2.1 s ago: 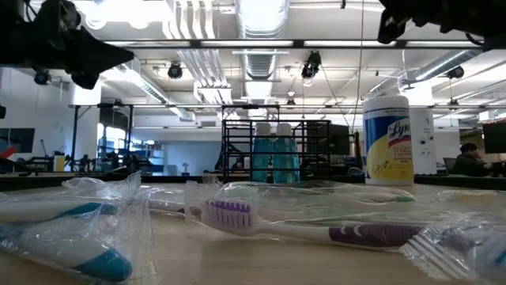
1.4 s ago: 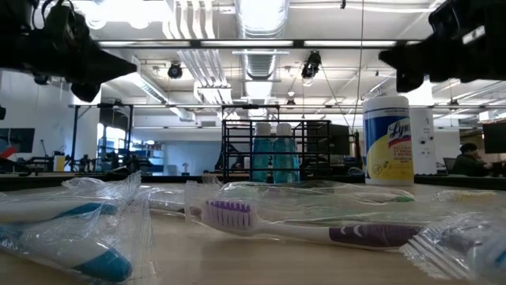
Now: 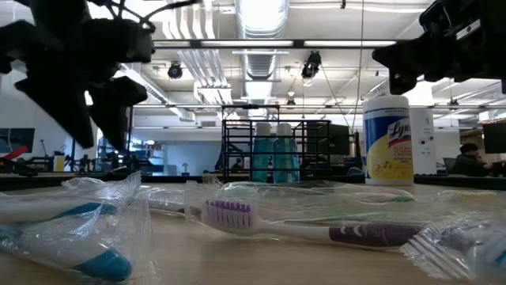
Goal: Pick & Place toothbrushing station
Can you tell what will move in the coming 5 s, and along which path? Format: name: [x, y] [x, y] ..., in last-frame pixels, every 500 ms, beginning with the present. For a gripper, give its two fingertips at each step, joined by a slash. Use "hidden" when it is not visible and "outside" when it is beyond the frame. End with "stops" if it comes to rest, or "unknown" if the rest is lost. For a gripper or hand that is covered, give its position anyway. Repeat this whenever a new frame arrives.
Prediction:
wrapped purple toothbrush: [142, 199] [142, 199] [152, 189] [167, 157] [191, 72] [243, 28] [255, 27] [256, 21] [257, 29] [261, 31] [267, 35]
wrapped green toothbrush: [320, 192] [320, 192] [326, 192] [334, 192] stops
robot's left gripper: [122, 150]/[93, 151] [115, 186]/[80, 193] [102, 200]/[81, 206] [104, 165]/[103, 165] [178, 48]/[178, 48] [216, 0]/[216, 0] outside outside [227, 0]/[227, 0] stops
robot's right gripper: [372, 53]/[371, 54] [358, 63]/[353, 67] [347, 75]/[343, 78] [336, 72]/[333, 75] [321, 47]/[318, 54] outside/[294, 13] [270, 13]/[271, 35] [245, 24]/[246, 44] [259, 2]/[255, 30] [247, 11]/[243, 35] [244, 16]/[242, 24]

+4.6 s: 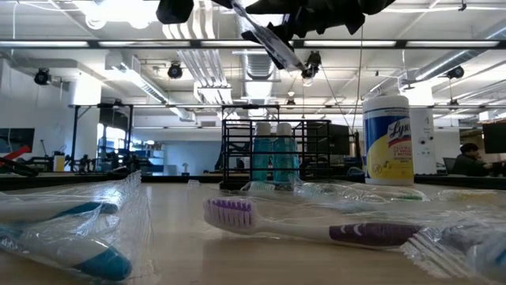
wrapped purple toothbrush: [262, 31] [268, 37] [275, 42] [315, 27] [322, 41] [313, 55] [310, 67] [308, 88] [306, 114] [305, 126] [304, 127]
robot's left gripper: [230, 1]/[230, 1] [231, 2]/[231, 2] outside outside [164, 4]/[163, 3] [143, 66]/[142, 65] stops
robot's right gripper: [246, 9]/[242, 33] [243, 19]/[243, 22] [250, 23]/[249, 24] outside [317, 14]/[317, 14] [307, 34]/[307, 35] [306, 26]/[306, 26] [298, 61]/[298, 61] [303, 86]/[302, 86] [293, 99]/[293, 102] [301, 57]/[299, 68]

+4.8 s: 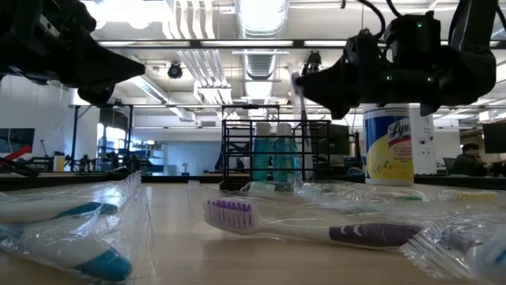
wrapped purple toothbrush: [334, 226] [334, 226] [334, 226] [334, 226] [334, 226] [336, 226] [346, 222] [334, 124] [322, 9] [268, 18] [261, 19]
robot's left gripper: [143, 67]/[143, 66] [143, 66]/[143, 65] [136, 88]/[136, 88] [131, 89]/[130, 88] [130, 88]/[130, 88] [130, 88]/[130, 88] [130, 88]/[130, 88] [129, 88]/[129, 87] [134, 47]/[132, 44] outside outside
robot's right gripper: [295, 81]/[294, 90] [326, 14]/[319, 29] outside [333, 4]/[332, 5] [324, 96]/[319, 104] [313, 197]/[298, 189] [335, 254]/[317, 234] [248, 78]/[248, 78] outside outside outside

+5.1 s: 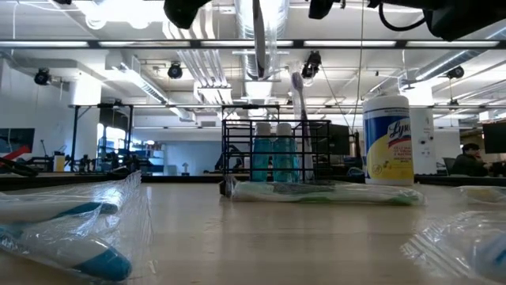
wrapped purple toothbrush: [260, 19] [249, 16] [238, 13] [222, 22] [226, 60] [237, 88] [240, 117] [238, 122] [235, 122] [232, 121] [231, 121]
robot's left gripper: outside outside outside outside [229, 45]/[229, 43] [245, 86]/[245, 85] [250, 113]/[251, 113] [247, 107]/[249, 97] [211, 37]/[202, 13] [146, 49]/[143, 43] [134, 73]/[134, 72]
robot's right gripper: outside outside outside outside [343, 16]/[341, 19] [341, 16]/[341, 17] [341, 17]/[341, 17] [341, 17]/[341, 18] [341, 22]/[341, 23] [341, 23]/[341, 23] [341, 38]/[340, 38]

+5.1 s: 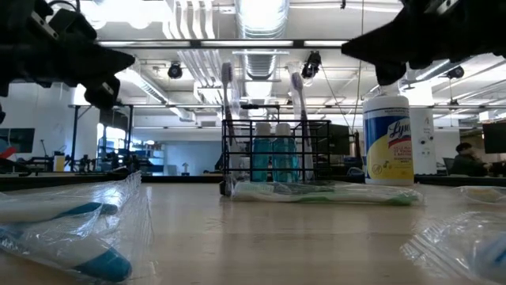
wrapped green toothbrush: [326, 192] [326, 192] [326, 192] [321, 162] [316, 131] [313, 113] hidden hidden [255, 5] [258, 4] [259, 3]
robot's left gripper: [134, 73]/[134, 72] [133, 52]/[133, 51] [134, 54]/[133, 53] [134, 54]/[133, 52] [134, 54]/[133, 52] [135, 29]/[132, 26] outside outside outside outside outside
robot's right gripper: [341, 50]/[341, 51] [381, 108]/[381, 109] [394, 140]/[390, 143] [391, 208]/[385, 204] [392, 203]/[391, 202] [354, 63]/[353, 63] outside [278, 17]/[278, 17] [275, 38]/[276, 38] [279, 33]/[280, 33] [278, 33]/[278, 33]

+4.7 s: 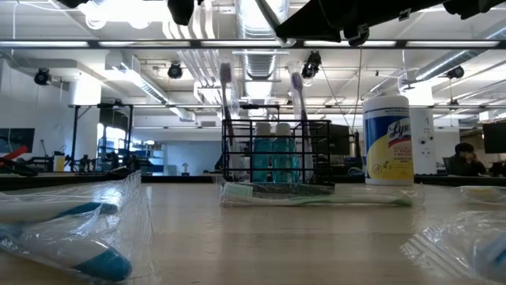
wrapped green toothbrush: [259, 3] [259, 3] [229, 4] [227, 27] [225, 51] [226, 71] [230, 88] [233, 106] [234, 113] stops
robot's left gripper: outside outside outside [222, 19]/[223, 18] [230, 27]/[231, 27] [230, 59]/[231, 59] [239, 103]/[240, 104] [239, 90]/[242, 89] [200, 23]/outside [126, 15]/[125, 14] [97, 55]/[96, 55]
robot's right gripper: [279, 33]/[280, 33] [276, 32]/[279, 34] [282, 37]/[288, 40] [312, 11]/[312, 12] [318, 20]/[318, 20] [318, 20]/[318, 20] [318, 21]/[318, 21] [319, 21]/[319, 22] [319, 23]/[319, 23] [319, 24]/[319, 25] [309, 13]/[309, 14]

